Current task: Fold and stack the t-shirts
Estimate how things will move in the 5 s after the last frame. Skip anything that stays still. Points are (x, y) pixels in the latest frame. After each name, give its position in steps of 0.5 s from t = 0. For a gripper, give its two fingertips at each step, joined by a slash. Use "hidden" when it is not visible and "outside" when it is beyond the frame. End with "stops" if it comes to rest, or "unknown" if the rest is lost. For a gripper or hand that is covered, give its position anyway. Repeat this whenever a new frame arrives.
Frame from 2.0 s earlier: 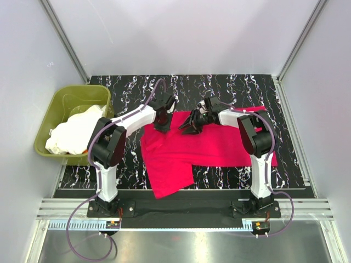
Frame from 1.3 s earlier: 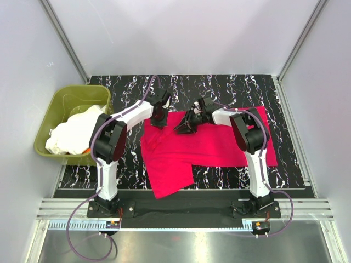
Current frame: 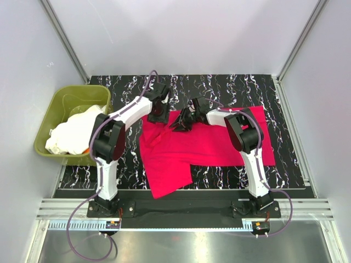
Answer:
robot's left gripper: (155, 123)/(164, 124) (143, 133)/(153, 134) (142, 139)/(150, 140) (146, 141)/(149, 141) (144, 141)/(146, 142) (142, 140)/(149, 140) (143, 143)/(148, 142) (145, 146)/(147, 145) (147, 146)/(147, 146) (141, 147)/(147, 147) (144, 131)/(154, 131)
robot's right gripper: (170, 128)/(173, 131) (170, 128)/(171, 129) (171, 130)/(171, 130) (174, 133)/(174, 133) (179, 123)/(181, 124) (185, 135)/(188, 138) (178, 138)/(182, 141) (178, 140)/(180, 141) (180, 143)/(180, 143) (183, 144)/(185, 145) (175, 124)/(179, 126)

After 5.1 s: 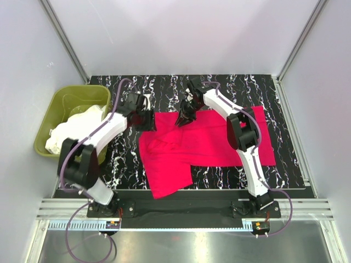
red t-shirt: (200, 144) (200, 144) (200, 144) (200, 145) (201, 146) (201, 146) (198, 143) (195, 138) (192, 131) stops
robot's left gripper: (149, 130)/(156, 130) (151, 131)/(157, 130) (151, 131)/(157, 130) (155, 132)/(160, 131) (162, 141)/(165, 141) (155, 134)/(165, 134) (147, 126)/(154, 125) (144, 107)/(152, 105) (138, 108)/(154, 105) (134, 163)/(143, 162) (134, 165)/(141, 162)
robot's right gripper: (176, 126)/(178, 127) (177, 139)/(180, 140) (178, 142)/(178, 142) (182, 147)/(182, 147) (187, 148)/(187, 148) (202, 127)/(211, 131) (227, 111)/(237, 115) (228, 105)/(239, 109) (235, 113)/(250, 119) (237, 145)/(243, 150) (249, 143)/(255, 149)

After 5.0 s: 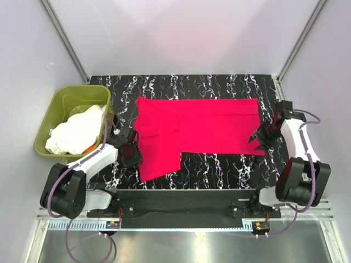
red t-shirt: (192, 131) (192, 131) (192, 131) (193, 132) (193, 133) (193, 133) (193, 133) (195, 130) (197, 126) (197, 121) (197, 120)
robot's left gripper: (134, 165)/(141, 162) (144, 158)/(144, 158) (142, 159)/(142, 159) (141, 158)/(141, 158) (140, 158)/(140, 158) (141, 157)/(141, 157) (141, 157)/(141, 157) (144, 141)/(144, 141) (144, 124)/(144, 124) (143, 120)/(143, 120) (143, 119)/(143, 119)
robot's right gripper: (249, 143)/(255, 149) (256, 148)/(263, 157) (258, 148)/(263, 155) (260, 153)/(260, 153) (258, 153)/(262, 159) (258, 157)/(260, 160) (260, 158)/(260, 158) (263, 148)/(263, 148) (263, 135)/(263, 135) (259, 128)/(259, 128) (258, 120)/(258, 120)

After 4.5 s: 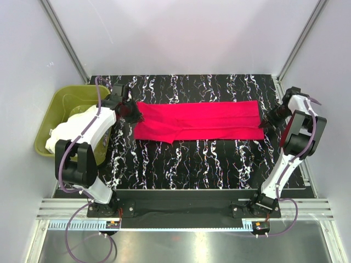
robot's left gripper: (143, 119)/(143, 119) (143, 118)/(143, 118) (143, 117)/(143, 117) (141, 115)/(143, 114) (142, 119)/(149, 117) (137, 134)/(145, 131) (132, 137)/(140, 133) (135, 136)/(140, 134) (132, 137)/(140, 133) (130, 118)/(140, 115) (137, 119)/(144, 117)
robot's right gripper: (259, 128)/(259, 128) (258, 120)/(258, 120) (256, 120)/(256, 120) (255, 116)/(259, 120) (255, 122)/(261, 128) (251, 130)/(258, 137) (254, 130)/(261, 138) (256, 131)/(261, 137) (262, 138)/(262, 138) (238, 114)/(246, 121) (188, 116)/(192, 120)

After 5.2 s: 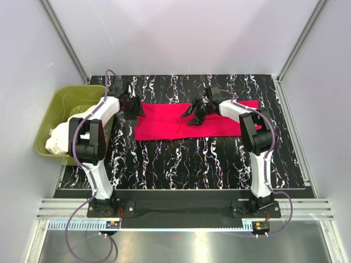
robot's left gripper: (137, 118)/(144, 116) (137, 117)/(145, 115) (138, 117)/(146, 115) (139, 122)/(146, 120) (139, 123)/(147, 120) (137, 126)/(145, 123) (134, 134)/(142, 131) (137, 136)/(146, 132) (151, 130)/(161, 132) (158, 128)/(164, 130) (163, 129)/(168, 131)
robot's right gripper: (181, 118)/(187, 124) (177, 121)/(182, 126) (173, 120)/(178, 125) (174, 121)/(178, 125) (173, 116)/(180, 120) (166, 120)/(171, 120) (160, 126)/(164, 125) (164, 125)/(168, 124) (191, 110)/(198, 114) (197, 124)/(203, 127) (195, 122)/(201, 126)

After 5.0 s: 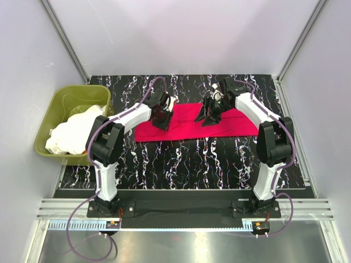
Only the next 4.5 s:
robot's left gripper: (163, 129)/(168, 131) (165, 132)/(165, 132) (165, 128)/(165, 128) (163, 128)/(163, 128) (163, 128)/(163, 128) (163, 127)/(163, 127) (155, 123)/(163, 125) (149, 120)/(164, 123) (139, 116)/(154, 116) (139, 116)/(152, 114)
robot's right gripper: (195, 122)/(201, 126) (192, 121)/(197, 125) (179, 113)/(185, 115) (171, 117)/(173, 116) (166, 120)/(167, 119) (165, 123)/(165, 123) (164, 123)/(164, 123) (169, 118)/(169, 118) (172, 106)/(172, 106) (175, 104)/(175, 104)

